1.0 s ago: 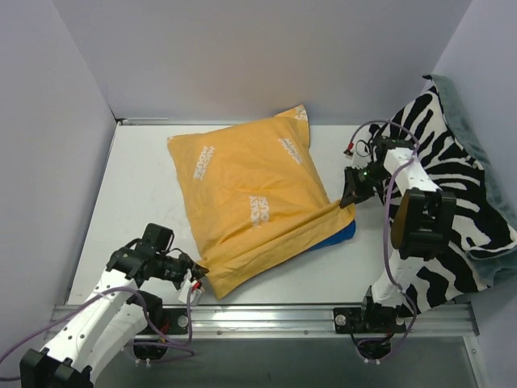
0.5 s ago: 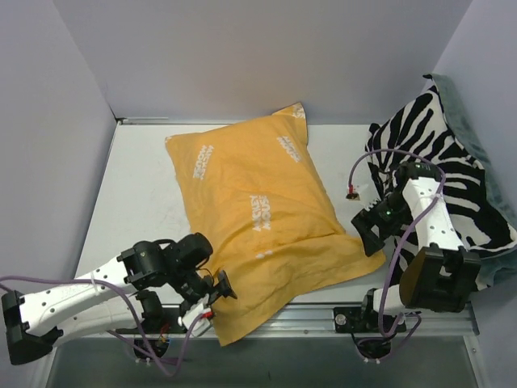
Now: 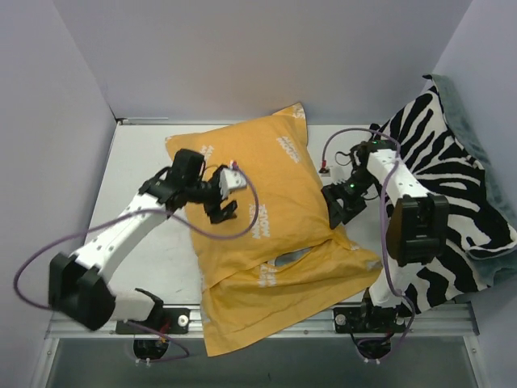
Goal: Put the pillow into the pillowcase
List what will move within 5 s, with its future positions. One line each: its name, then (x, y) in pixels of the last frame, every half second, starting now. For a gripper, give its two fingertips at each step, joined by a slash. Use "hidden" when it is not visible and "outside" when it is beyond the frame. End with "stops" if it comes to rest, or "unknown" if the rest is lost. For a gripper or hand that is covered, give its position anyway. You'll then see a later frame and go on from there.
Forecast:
yellow and blue Mickey Mouse pillowcase: (263, 228) (258, 217) (258, 204) (255, 207) (247, 205) (244, 204) (242, 204) (236, 170) (239, 190) (266, 209) (263, 201)
robot's left gripper: (232, 194)/(237, 217) (208, 201)/(218, 216) (198, 169)/(211, 184) (195, 186)/(203, 196) (167, 197)/(186, 210) (125, 254)/(145, 266) (134, 273)/(140, 278) (108, 190)/(108, 190) (63, 125)/(63, 125) (147, 137)/(147, 137) (117, 138)/(140, 140)
robot's right gripper: (331, 227)/(343, 223) (309, 190)/(318, 187) (316, 184)/(329, 176) (297, 195)/(303, 193) (308, 179)/(328, 170) (345, 253)/(360, 233) (348, 254)/(350, 250) (360, 185)/(362, 183) (412, 137)/(416, 135) (370, 130)/(373, 129) (367, 150)/(394, 140)

